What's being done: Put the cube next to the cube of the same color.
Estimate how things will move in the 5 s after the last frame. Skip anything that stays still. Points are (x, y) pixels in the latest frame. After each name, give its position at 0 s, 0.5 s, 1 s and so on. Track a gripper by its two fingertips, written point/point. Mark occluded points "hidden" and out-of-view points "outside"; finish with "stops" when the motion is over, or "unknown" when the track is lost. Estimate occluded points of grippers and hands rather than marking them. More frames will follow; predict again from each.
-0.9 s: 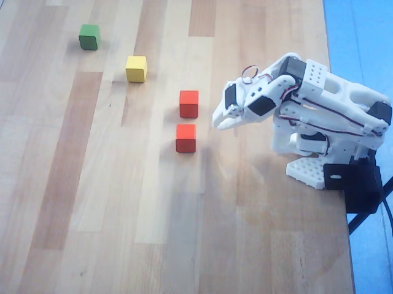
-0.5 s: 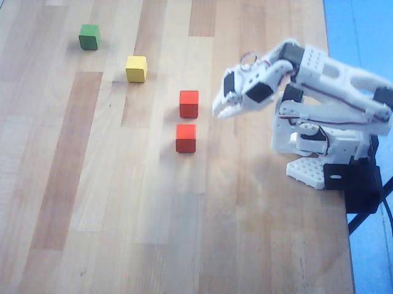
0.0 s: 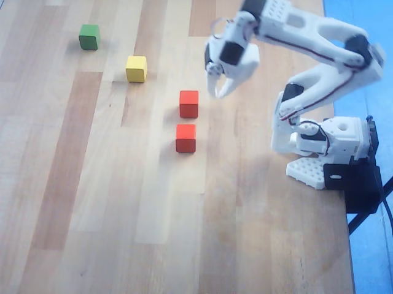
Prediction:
red cube: (186, 138) (186, 138) (186, 138) (186, 138) (191, 139) (190, 118) (183, 84) (190, 78) (194, 75) (190, 83) (191, 83)
white robot gripper: (213, 96)/(219, 97) (189, 109)/(204, 109) (170, 119)/(200, 121) (166, 132)/(204, 133) (176, 140)/(206, 139) (177, 120)/(202, 119) (170, 86)/(195, 86) (178, 80)/(202, 81) (183, 77)/(206, 78) (179, 83)/(203, 84) (177, 78)/(205, 80)

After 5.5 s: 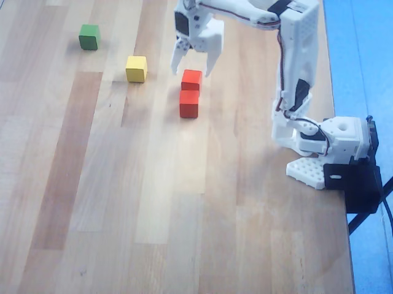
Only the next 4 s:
white robot gripper: (174, 73)/(207, 75) (183, 77)/(192, 77) (201, 107)/(208, 110) (206, 119)/(211, 123) (210, 128)/(215, 131) (212, 132)/(217, 134) stops

